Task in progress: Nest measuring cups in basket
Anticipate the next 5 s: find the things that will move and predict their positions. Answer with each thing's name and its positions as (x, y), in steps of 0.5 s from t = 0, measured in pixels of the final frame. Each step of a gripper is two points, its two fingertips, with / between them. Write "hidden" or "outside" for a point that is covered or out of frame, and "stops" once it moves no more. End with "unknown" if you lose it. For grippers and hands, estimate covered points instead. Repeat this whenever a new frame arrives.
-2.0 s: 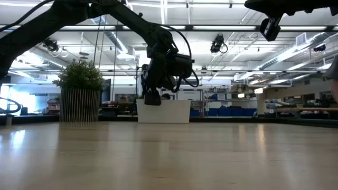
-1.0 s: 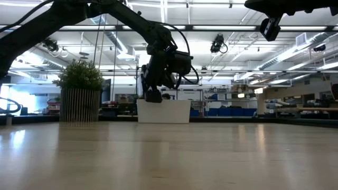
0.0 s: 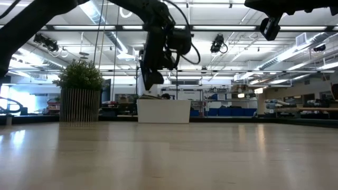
robot's left gripper: (145, 81)/(147, 91) (145, 65)/(150, 71) (147, 54)/(152, 55) (143, 73)/(148, 71) (148, 90)/(148, 90) (147, 95)/(147, 95) (147, 99)/(147, 99) (149, 96)/(149, 96) (160, 53)/(160, 53) (152, 6)/(152, 6) outside
robot's right gripper: (246, 4)/(245, 5) (246, 4)/(245, 5) (245, 2)/(245, 3) (245, 0)/(245, 1) outside/(245, 0) outside/(245, 0) outside/(245, 0) outside/(245, 0) outside outside outside

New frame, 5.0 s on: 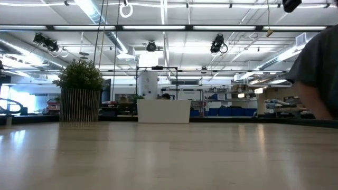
robot's left gripper: outside outside outside outside (79, 20)/(79, 20) (90, 45)/(90, 45) (93, 57)/(93, 57) stops
robot's right gripper: outside outside outside outside (281, 7)/(280, 7) (278, 13)/(277, 14) (280, 21)/(279, 22) stops

